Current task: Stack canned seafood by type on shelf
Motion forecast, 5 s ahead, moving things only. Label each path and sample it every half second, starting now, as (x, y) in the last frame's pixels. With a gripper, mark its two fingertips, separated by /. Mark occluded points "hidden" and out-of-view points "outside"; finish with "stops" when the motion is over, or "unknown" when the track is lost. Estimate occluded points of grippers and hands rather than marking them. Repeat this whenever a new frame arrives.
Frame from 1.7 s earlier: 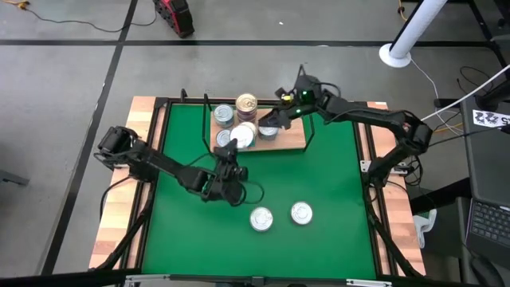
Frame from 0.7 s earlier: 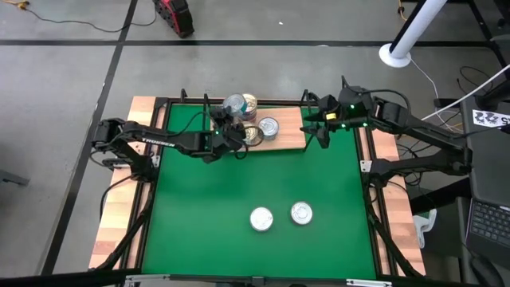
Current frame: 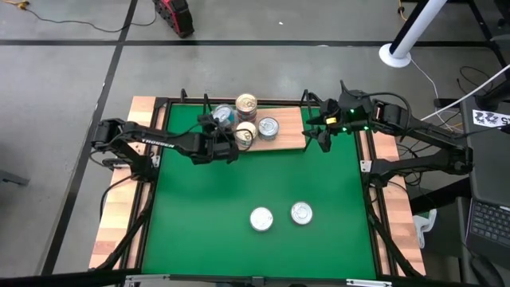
robot's left gripper: (219, 120)/(222, 126) (217, 114)/(220, 120) (215, 111)/(219, 117) (218, 111)/(221, 117) (220, 113)/(222, 121) (218, 110)/(222, 121) (222, 115)/(225, 126) (221, 113)/(224, 123) (224, 115)/(229, 126) (223, 117)/(227, 128) (226, 120)/(229, 131)

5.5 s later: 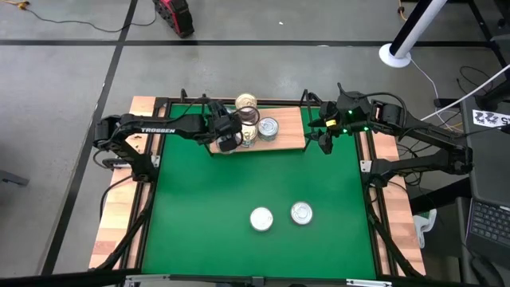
teal-label silver can: (261, 218) (261, 218) (261, 218) (261, 218) (261, 218) (264, 205) (263, 189) (262, 180) (264, 179) stops
robot's left gripper: (229, 115)/(232, 126) (243, 130)/(246, 143) (251, 191)/(249, 205) (259, 217)/(253, 230) (258, 219)/(251, 229) (257, 211)/(255, 215) (261, 196)/(261, 196) (264, 189)/(264, 189) (266, 188)/(266, 188) stops
robot's right gripper: (305, 136)/(308, 126) (304, 139)/(307, 129) (297, 173)/(296, 161) (296, 197)/(293, 185) (289, 200)/(287, 188) (286, 201)/(284, 189) (287, 201)/(283, 189) (282, 191)/(279, 179) (277, 191)/(274, 181) (276, 188)/(274, 179) (275, 186)/(273, 178)

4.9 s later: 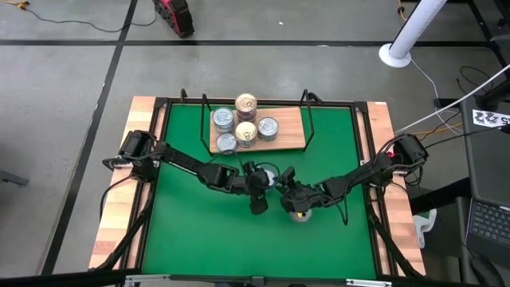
teal-label silver can: (266, 179) (267, 181) (268, 182) (270, 182) (271, 182) (270, 182) (269, 182) (268, 183) (267, 183) (266, 182) (256, 163)
robot's left gripper: (269, 188)/(269, 188) (272, 188)/(272, 188) (272, 188)/(272, 188) (272, 188)/(272, 188) (272, 186)/(272, 186) (272, 184)/(272, 186) (275, 180)/(273, 193) (267, 178)/(264, 190) (265, 180)/(264, 187) (265, 180)/(264, 188) (256, 165)/(255, 173)

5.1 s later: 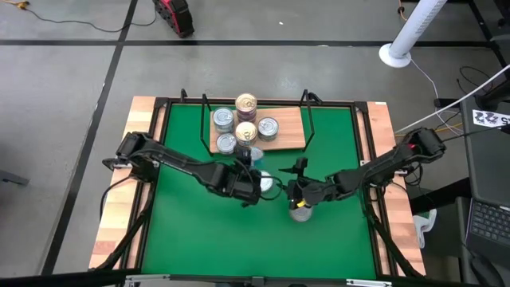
teal-label silver can: (253, 158) (226, 124) (222, 112) hidden hidden hidden hidden hidden (222, 113) stops
robot's left gripper: (251, 158)/(250, 165) (227, 126)/(227, 133) (220, 112)/(221, 119) (223, 110)/(223, 117) (224, 113)/(224, 121) (225, 112)/(224, 124) (223, 112)/(223, 125) (228, 120)/(227, 132) (240, 147)/(241, 160) (255, 179)/(255, 192) (258, 185)/(256, 198)

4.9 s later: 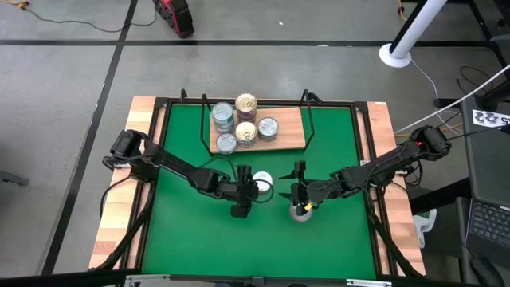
pink-label silver can: (262, 182) (262, 182) (260, 180) (260, 178) (268, 180) (269, 180) (271, 181) (271, 185) (271, 188) stops
robot's left gripper: (258, 185)/(257, 197) (258, 185)/(256, 197) (258, 186)/(257, 190) (261, 187)/(261, 187) (269, 185)/(269, 185) (274, 183)/(274, 183) (275, 184)/(275, 184) (275, 187)/(275, 187) (275, 191)/(275, 191) (275, 187)/(274, 195) (276, 184)/(273, 198)
robot's right gripper: (279, 194)/(279, 179) (279, 194)/(279, 179) (279, 194)/(279, 179) (279, 195)/(277, 182) (277, 195)/(274, 183) (277, 192)/(275, 180) (278, 191)/(276, 179) (279, 191)/(277, 179) (278, 191)/(277, 185) (278, 197)/(277, 190) (277, 198)/(277, 190)

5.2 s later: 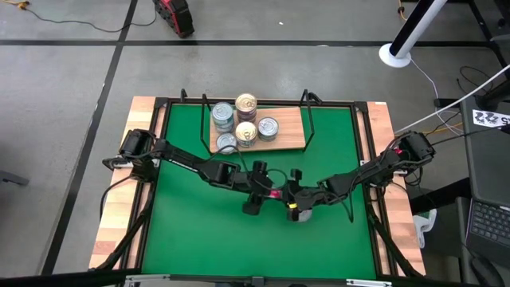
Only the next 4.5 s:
pink-label silver can: (273, 191) (272, 190) (259, 179) (238, 158) (226, 144) (225, 141) stops
robot's left gripper: (273, 184)/(271, 198) (270, 185)/(268, 194) (265, 180)/(264, 187) (246, 157)/(244, 164) (228, 143)/(227, 150) (223, 136)/(223, 142) (224, 136)/(224, 143) (224, 135)/(224, 146) (226, 135)/(223, 147) (228, 138)/(225, 151)

